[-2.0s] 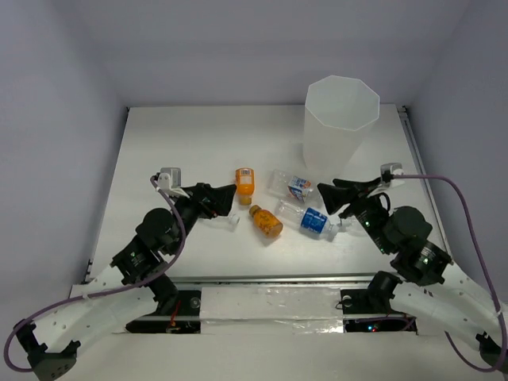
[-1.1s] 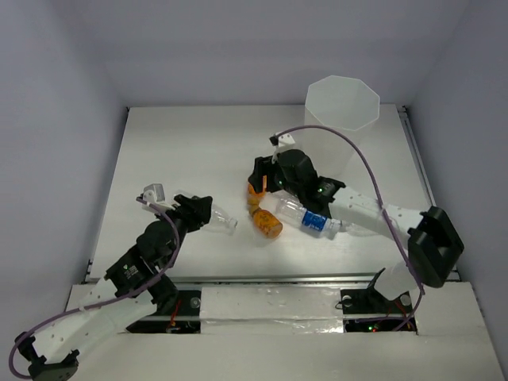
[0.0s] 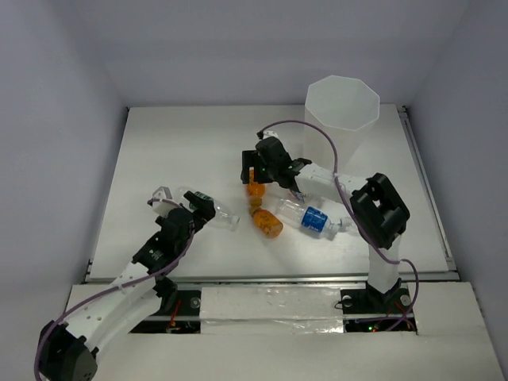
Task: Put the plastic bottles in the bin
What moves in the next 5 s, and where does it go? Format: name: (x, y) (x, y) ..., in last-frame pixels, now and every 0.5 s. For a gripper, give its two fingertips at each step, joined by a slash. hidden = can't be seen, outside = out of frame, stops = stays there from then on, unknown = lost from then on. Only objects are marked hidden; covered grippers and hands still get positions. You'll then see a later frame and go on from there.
orange bottle: (256, 186) (253, 187) (252, 185) (257, 162) (290, 99) (349, 87) (327, 125) hidden hidden hidden hidden
clear bottle with green label: (206, 208) (206, 208) (206, 208) (204, 210) (204, 210) (204, 209) (202, 206) (197, 173) (240, 119) (293, 72) (325, 83)
left gripper: (187, 192)/(213, 203) (182, 189)/(209, 206) (181, 187)/(208, 205) (183, 186)/(208, 203) (183, 182)/(208, 200) (184, 180)/(208, 199) (181, 180)/(205, 198) (168, 157)/(198, 163) (216, 99)/(243, 103) (272, 53)/(294, 54) (299, 59)/(333, 57)
right gripper: (245, 181)/(263, 182) (240, 182)/(259, 181) (240, 183)/(257, 181) (245, 162)/(262, 159) (280, 101)/(298, 102) (340, 76)/(358, 83) (331, 89)/(348, 96) (342, 113)/(350, 116) (355, 147)/(360, 150) (357, 172)/(361, 173) (358, 180)/(362, 179)

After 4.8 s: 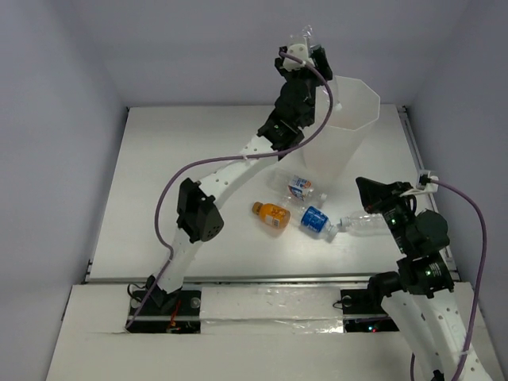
clear bottle with green label: (320, 67) (333, 107) (334, 117) (337, 121) stops
clear unlabelled bottle: (375, 221) (375, 221) (375, 221) (375, 221) (375, 221) (375, 221) (383, 203) (369, 126) (352, 64) (349, 91) (348, 118)
left gripper: (302, 49)/(323, 50) (295, 73)/(347, 67) (317, 102)/(349, 112) (351, 146)/(373, 178) (380, 171)/(399, 212) (382, 187)/(392, 220) (379, 180)/(393, 212) (363, 124)/(378, 148) (350, 70)/(365, 86) (344, 68)/(362, 81) (307, 66)/(325, 78)
right gripper: (356, 179)/(360, 179) (360, 181)/(364, 180) (389, 179)/(393, 178) (411, 179)/(423, 180) (416, 178)/(432, 178) (403, 177)/(417, 175) (402, 180)/(412, 178) (378, 191)/(384, 186) (355, 194)/(359, 189) (342, 189)/(347, 183) (310, 194)/(320, 197)

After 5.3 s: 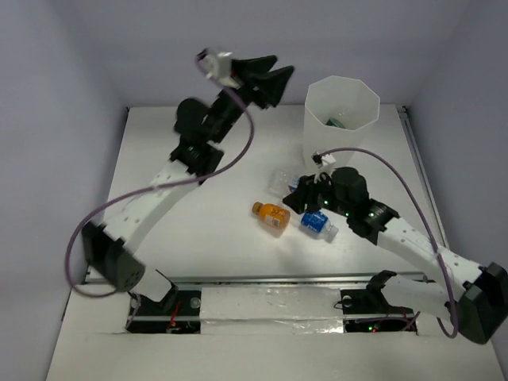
orange bottle: (272, 214) (271, 214) (260, 212) (248, 208) (263, 127) (320, 117) hidden hidden hidden hidden hidden
clear bottle with blue label: (307, 218) (307, 218) (307, 218) (307, 218) (307, 218) (307, 218) (307, 218) (307, 218) (307, 216) (293, 218) (268, 225)
left gripper: (276, 58)/(294, 68) (238, 162)/(245, 164) (221, 176)/(228, 178) (220, 187)/(225, 187) (231, 196)/(237, 198) (259, 203)/(275, 218) (277, 201)/(297, 220) (285, 193)/(305, 212) (290, 184)/(307, 202) (282, 188)/(297, 206) (260, 194)/(274, 210)
right gripper: (285, 202)/(299, 211) (272, 213)/(287, 212) (259, 221)/(274, 217) (246, 221)/(260, 217) (260, 156)/(276, 156) (309, 125)/(326, 128) (327, 129)/(345, 135) (326, 161)/(343, 167) (309, 184)/(328, 191) (310, 186)/(329, 194) (300, 196)/(320, 201)

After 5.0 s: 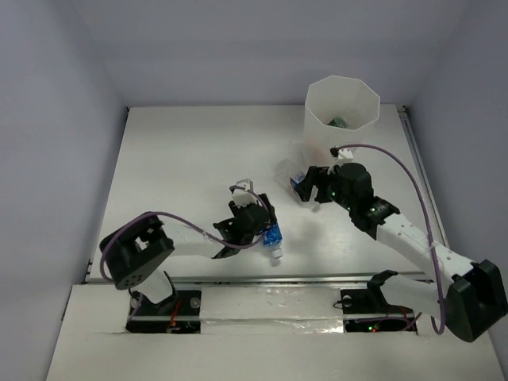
clear bottle with blue label: (268, 225) (258, 210) (242, 204) (237, 194) (251, 148) (297, 79) (325, 70) (325, 104) (329, 106) stops
clear bottle with white, blue and orange label: (298, 183) (300, 185) (299, 187) (291, 195) (294, 207) (319, 210) (339, 210) (353, 192) (376, 136) (356, 81) (353, 83)
left gripper: (260, 194)/(274, 210) (238, 185)/(261, 193) (216, 185)/(245, 187) (212, 177)/(241, 177) (228, 132)/(254, 128) (282, 58)/(304, 59) (309, 53)/(330, 51) (275, 78)/(321, 78) (224, 104)/(254, 103) (223, 186)/(245, 187) (223, 196)/(243, 199)
right gripper: (300, 196)/(320, 201) (290, 185)/(306, 188) (285, 183)/(301, 184) (279, 195)/(295, 195) (286, 203)/(303, 208) (314, 206)/(334, 199) (334, 207)/(355, 202) (347, 190)/(371, 186) (367, 133)/(395, 134) (344, 84)/(366, 68) (340, 83)/(362, 65)

